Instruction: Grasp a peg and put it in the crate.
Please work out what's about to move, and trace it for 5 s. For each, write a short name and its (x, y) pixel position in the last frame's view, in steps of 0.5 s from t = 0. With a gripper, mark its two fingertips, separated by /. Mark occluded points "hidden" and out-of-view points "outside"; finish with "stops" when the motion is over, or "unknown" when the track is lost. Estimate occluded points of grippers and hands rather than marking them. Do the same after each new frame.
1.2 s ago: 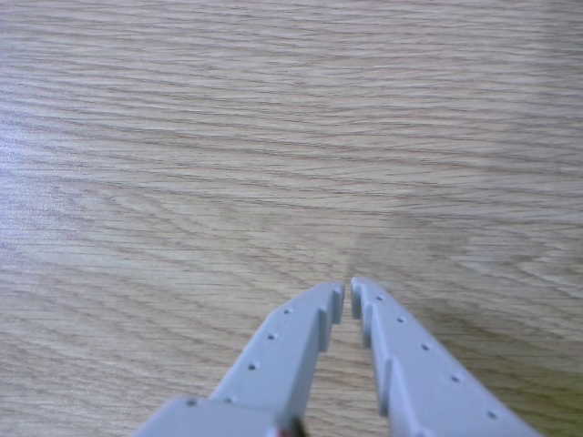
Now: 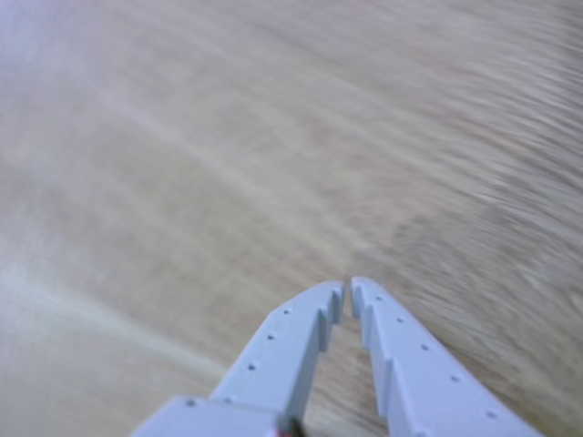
blue clothes peg: hidden hidden (386, 134) (347, 184) (299, 248) (320, 247) (331, 247) (342, 248) stops
white two-finger gripper: (342, 284)/(354, 280) (330, 284)/(355, 280) (318, 283)/(355, 280) (294, 281)/(355, 280) (267, 278)/(354, 280) (273, 279)/(355, 280) (298, 280)/(357, 280) (322, 282)/(359, 281) stops

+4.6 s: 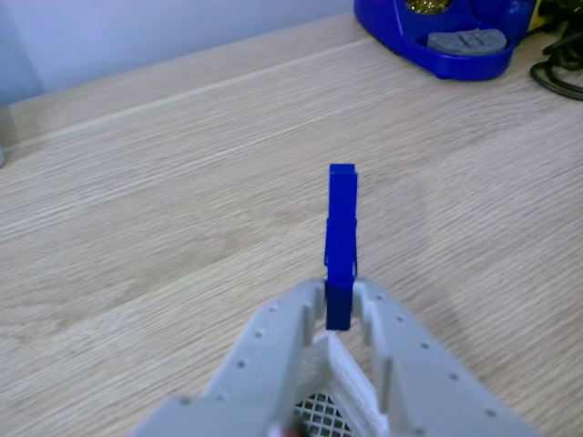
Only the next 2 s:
blue clothes peg: (341, 247) (341, 248) (313, 312) (316, 364) (467, 389)
white two-finger gripper: (322, 281)/(356, 280) (322, 281)/(356, 280) (243, 279)/(354, 280) (339, 285)/(355, 280) (339, 283)/(353, 280)

